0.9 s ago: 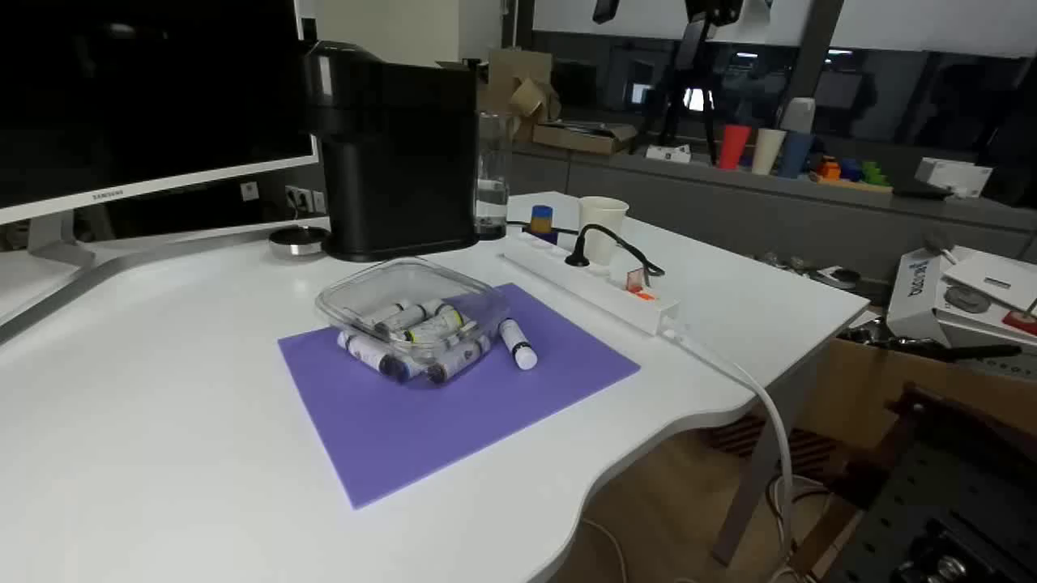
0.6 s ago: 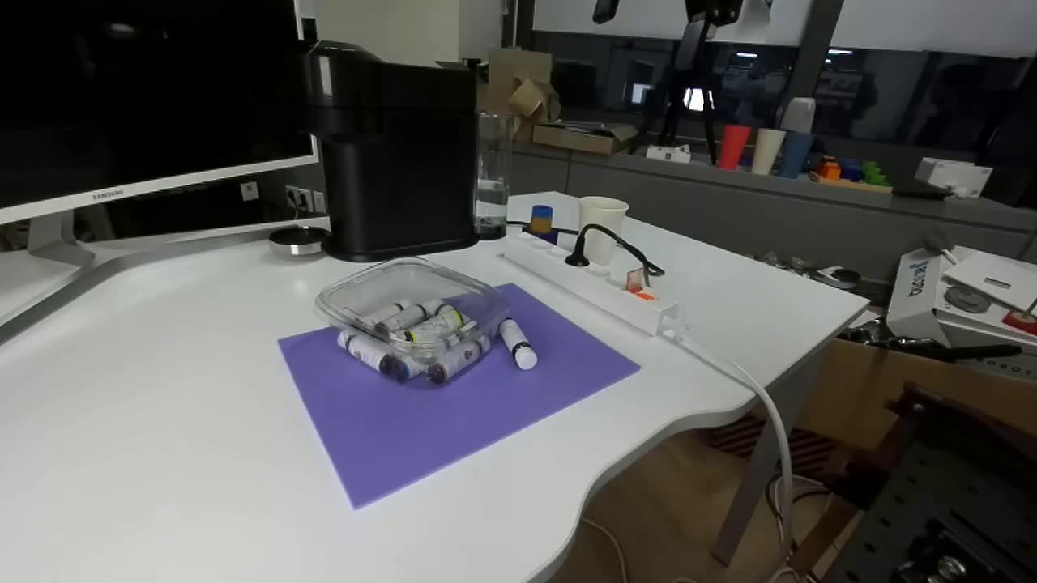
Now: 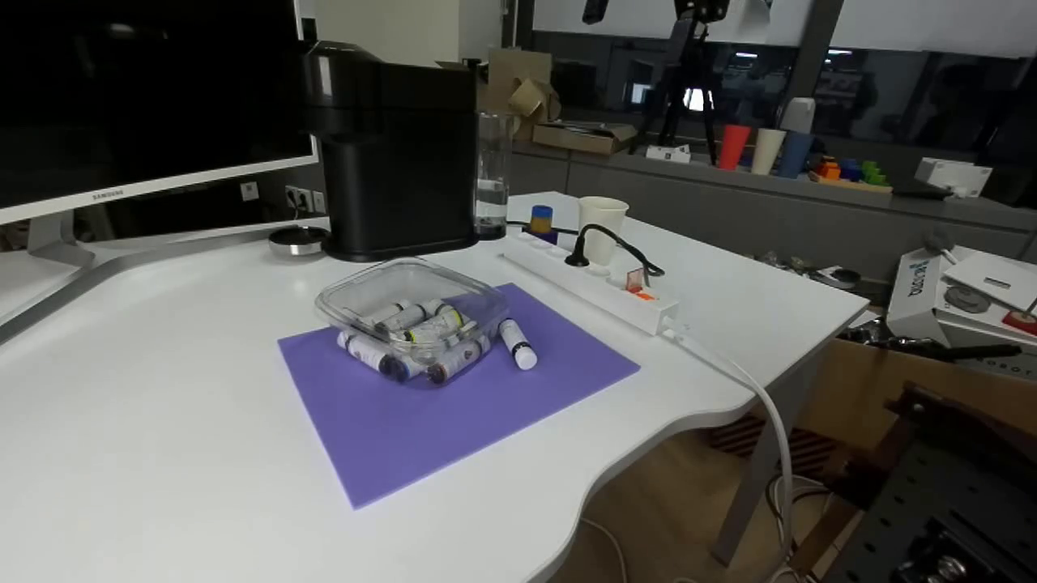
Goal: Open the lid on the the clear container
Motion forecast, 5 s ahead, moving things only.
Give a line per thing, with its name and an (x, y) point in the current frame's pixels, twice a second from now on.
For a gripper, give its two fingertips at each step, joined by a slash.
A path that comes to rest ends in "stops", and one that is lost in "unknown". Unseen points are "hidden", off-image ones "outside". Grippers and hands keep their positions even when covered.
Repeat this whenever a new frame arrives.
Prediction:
clear plastic container lid: (412, 300) (412, 300) (412, 300) (412, 300) (412, 300) (412, 300) (412, 300) (412, 299) (413, 296) (416, 282) (421, 263)
black robot gripper: (590, 21)/(677, 47) (518, 89)/(593, 81) (493, 212)/(544, 160) (490, 299)/(531, 232) (476, 311)/(507, 241) (443, 350)/(460, 273) (420, 373)/(426, 290) (417, 371)/(418, 287) (416, 365)/(419, 283) (412, 340)/(420, 259) (421, 298)/(435, 222)

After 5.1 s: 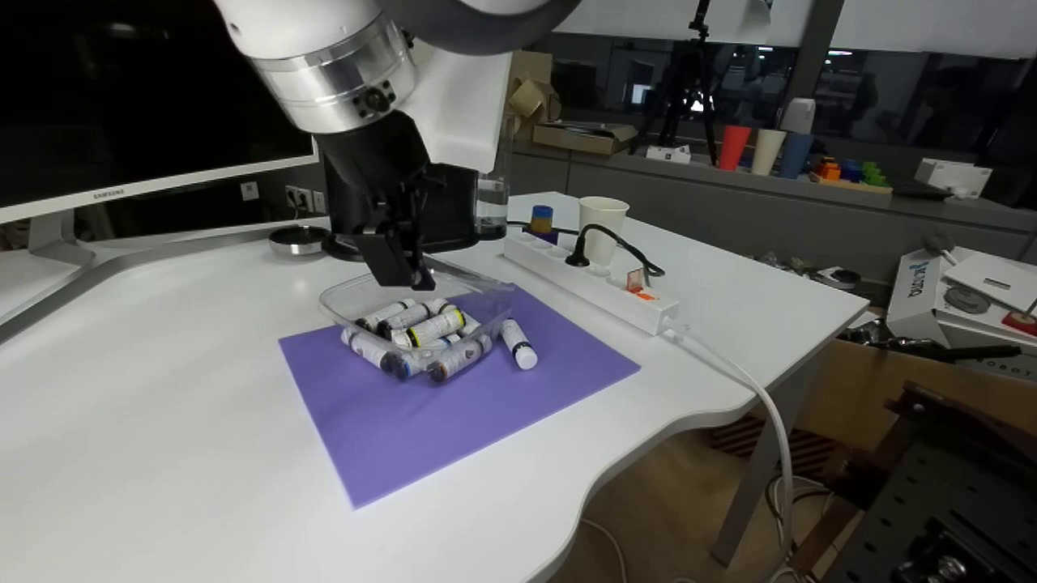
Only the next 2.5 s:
clear plastic container lid: (423, 258) (443, 233) (468, 219) (502, 256) (509, 271) (509, 272)
black robot gripper: (425, 287)/(441, 212) (449, 227)/(480, 162) (479, 185)/(521, 130) (500, 177)/(552, 138) (509, 181)/(564, 152) (534, 184)/(588, 158)

